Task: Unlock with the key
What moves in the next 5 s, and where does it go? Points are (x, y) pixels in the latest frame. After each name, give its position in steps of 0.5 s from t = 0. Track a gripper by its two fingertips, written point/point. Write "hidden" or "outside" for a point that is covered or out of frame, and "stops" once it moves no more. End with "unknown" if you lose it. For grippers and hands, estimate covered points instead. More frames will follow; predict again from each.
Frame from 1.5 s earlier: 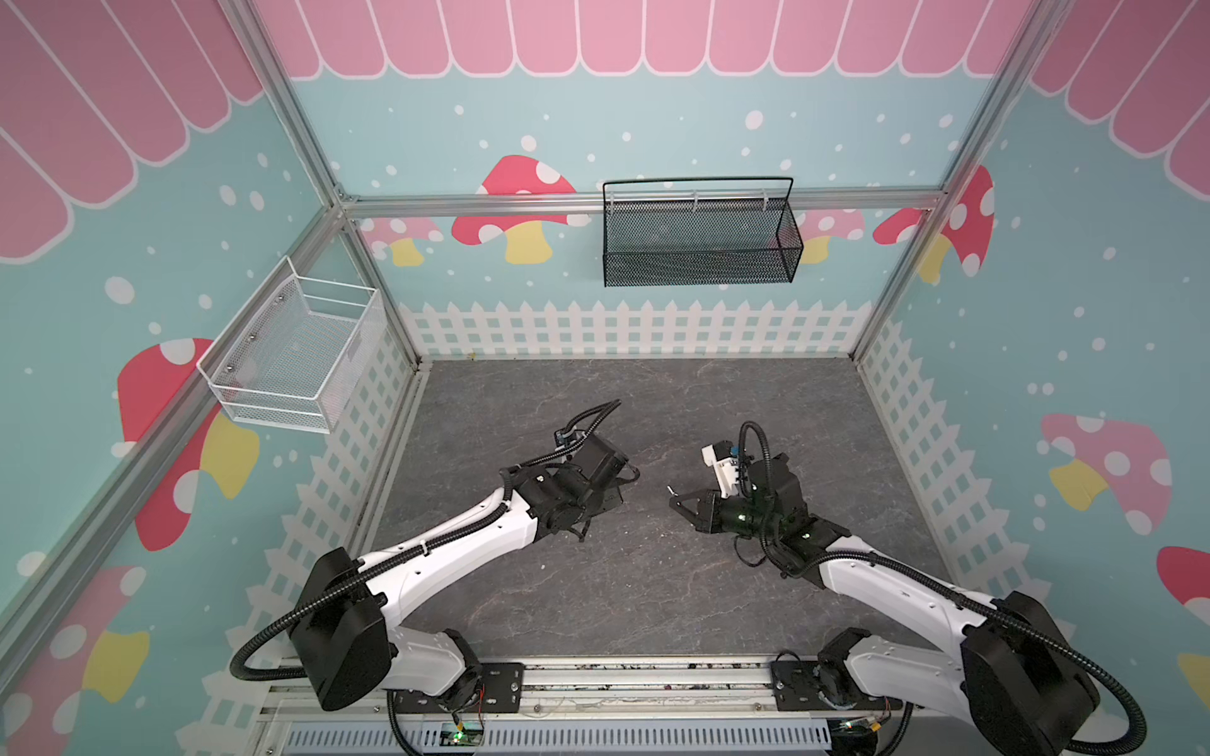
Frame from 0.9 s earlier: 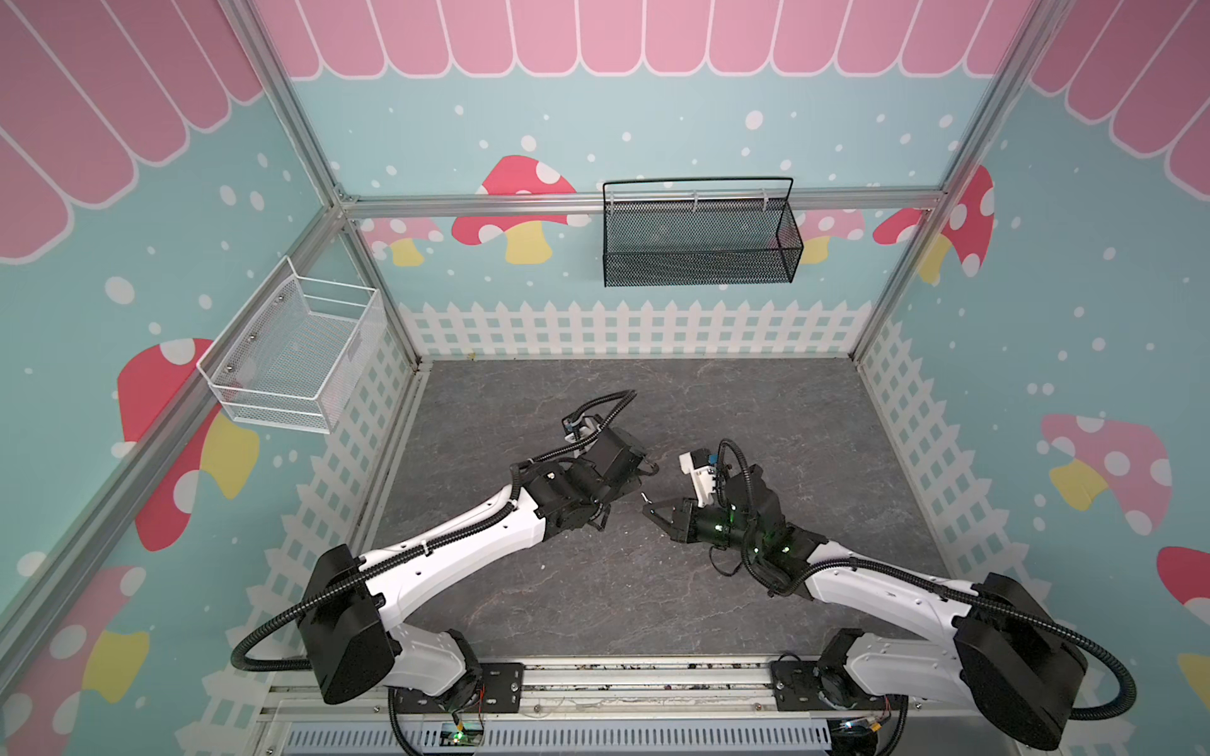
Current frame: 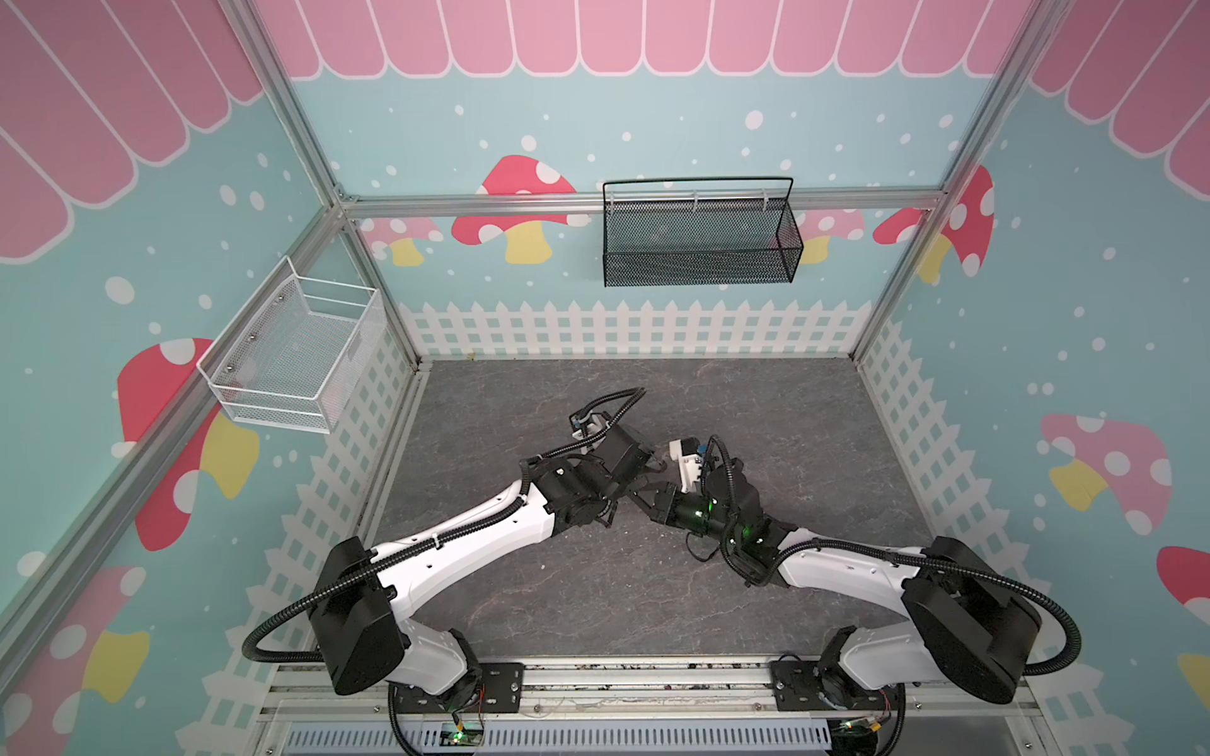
blue padlock: (648, 469) hidden hidden hidden hidden hidden (635, 474) (634, 474) (633, 473) (624, 467) (618, 466)
robot's left gripper: (620, 468)/(628, 464) (620, 468)/(628, 464) (621, 468)/(629, 464) (620, 470)/(628, 466) (619, 474)/(627, 470) (619, 475)/(627, 471) (617, 479)/(625, 474) (614, 480)/(621, 476) (615, 475)/(622, 471) (612, 472)/(619, 467) (595, 473)/(602, 468)

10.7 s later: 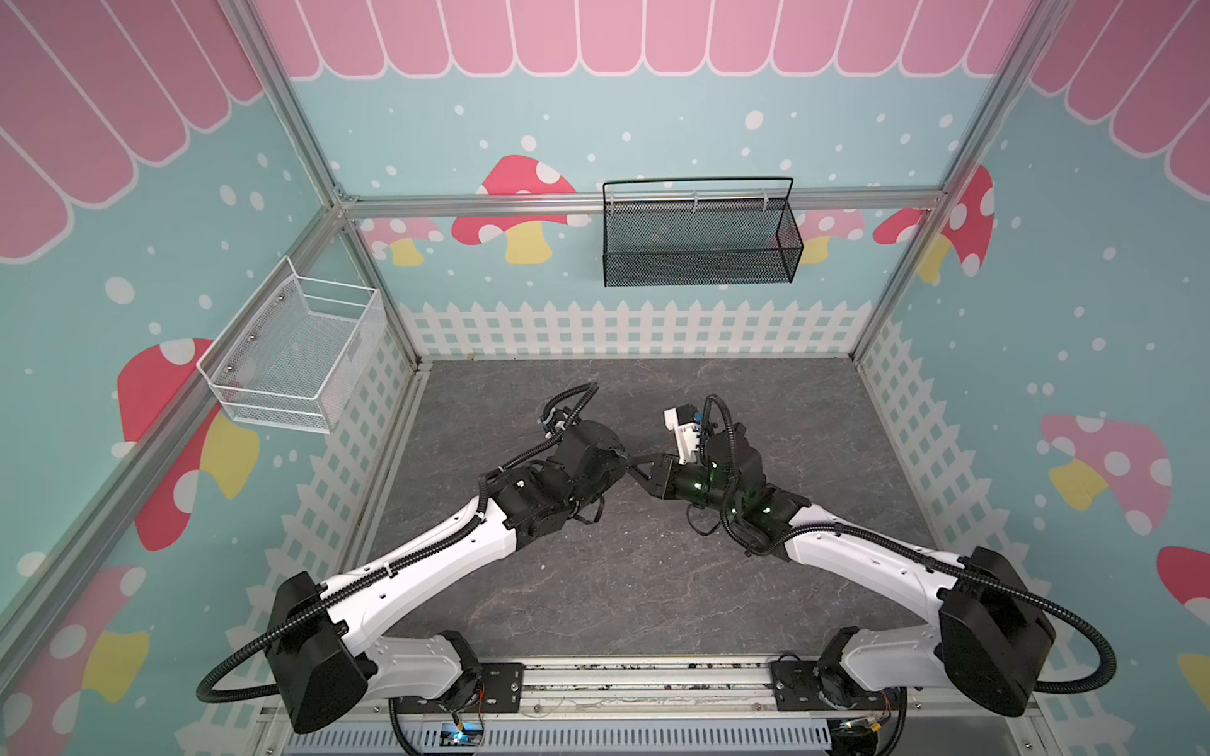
blue padlock: hidden hidden hidden (615, 442) (617, 437) (620, 437) (607, 444) (595, 458) (611, 481) stops
robot's left gripper: (614, 455)/(620, 450) (616, 456)/(622, 451) (617, 455)/(623, 449) (617, 444)/(622, 438) (621, 440)/(625, 434) (625, 440)/(629, 434) (608, 441)/(614, 437) (594, 463)/(602, 464) (613, 483)/(620, 487) stops
robot's right gripper: (624, 462)/(628, 463) (624, 463)/(626, 464) (625, 462)/(625, 462) (625, 452)/(625, 452) (627, 449)/(627, 449) (631, 450)/(631, 450) (638, 455)/(643, 459) (639, 445)/(657, 442) (620, 457)/(643, 447) stops

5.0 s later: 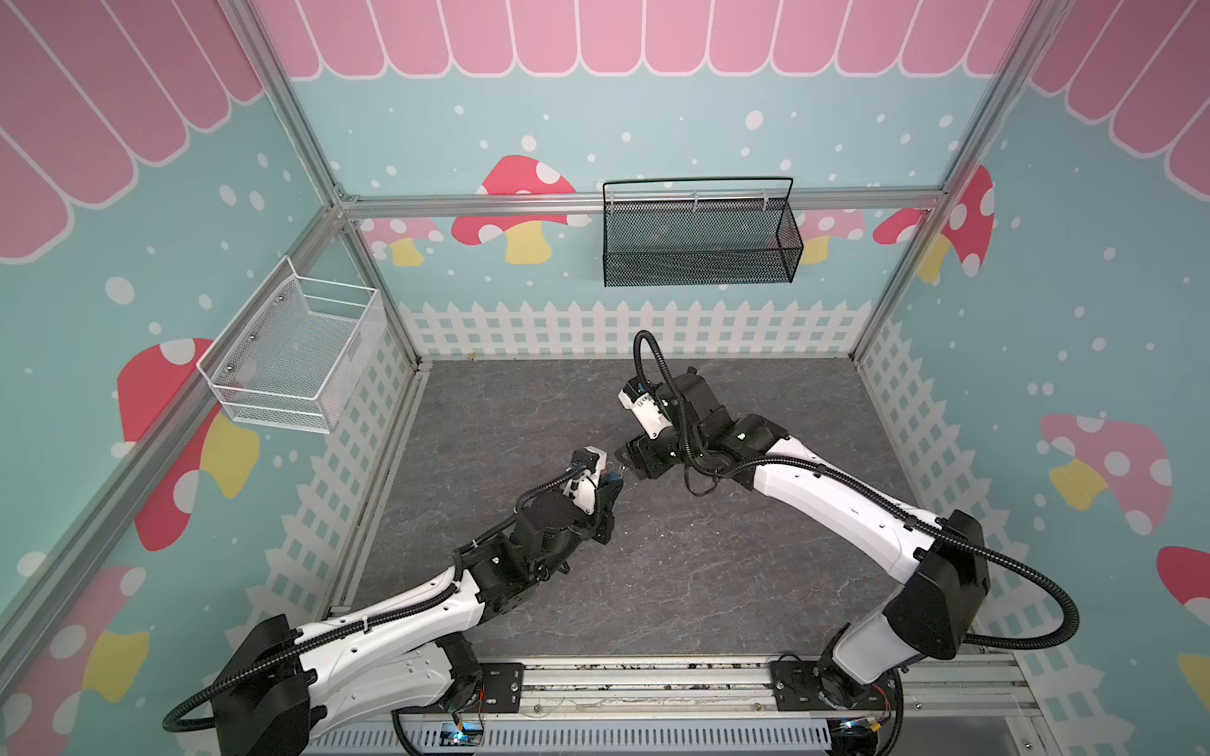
robot's left gripper: (612, 478)/(620, 482) (609, 476)/(616, 479) (608, 474)/(615, 478) (606, 472)/(614, 476) (606, 472)/(613, 476) (606, 472)/(614, 476) (606, 472)/(614, 476) (606, 470)/(613, 475) (604, 469)/(612, 473) (625, 483)/(633, 485) (649, 523)/(657, 523)
robot's right gripper: (617, 452)/(643, 439) (619, 448)/(646, 433) (613, 437)/(640, 420) (607, 444)/(631, 426) (613, 443)/(636, 424) (620, 443)/(643, 423) (612, 446)/(635, 425) (616, 449)/(638, 427) (627, 453)/(649, 432) (681, 452)/(712, 445) (696, 462)/(726, 462)

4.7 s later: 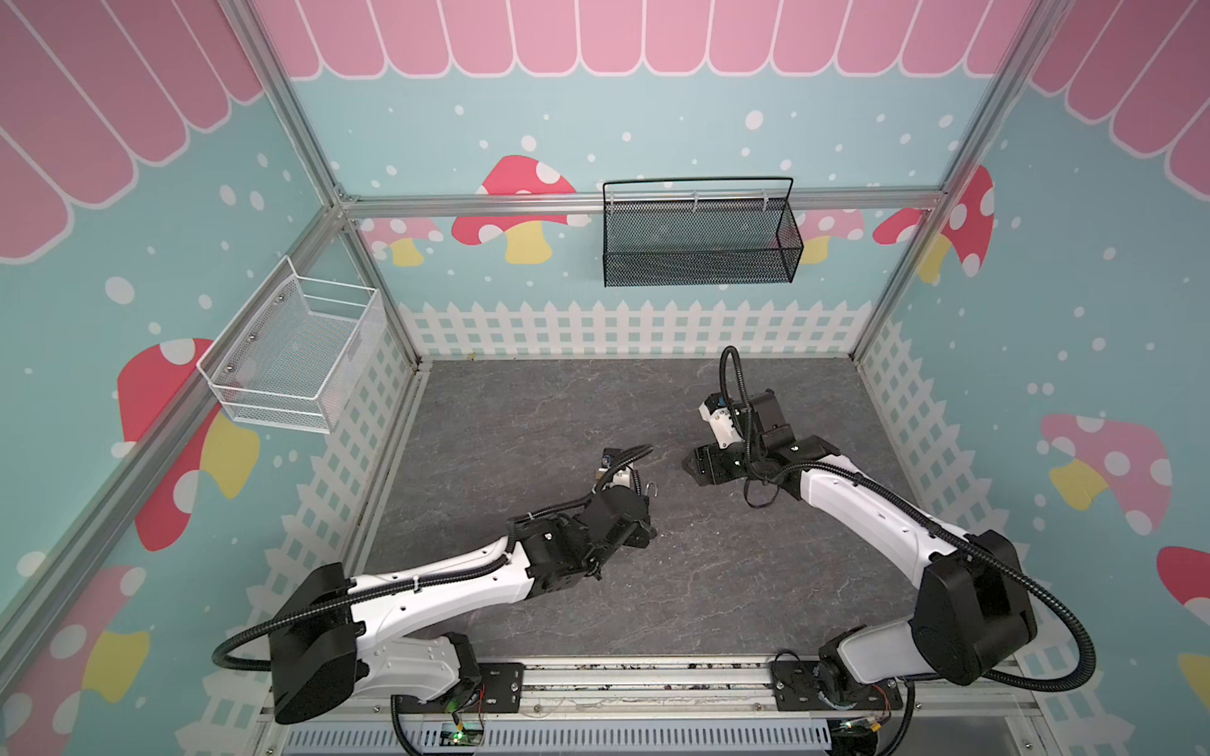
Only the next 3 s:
blue padlock: (639, 486) hidden hidden hidden (656, 554) stops
robot's left gripper: (637, 500)/(645, 501) (647, 537)/(655, 537) (655, 549)/(662, 549) (645, 554)/(671, 551) (560, 461)/(609, 445) (434, 481)/(481, 465) (454, 458)/(500, 447)
robot's right gripper: (684, 461)/(715, 457) (705, 457)/(735, 459) (722, 455)/(752, 459) (725, 451)/(754, 455) (806, 421)/(847, 442) (816, 462)/(858, 478) (791, 454)/(839, 459)

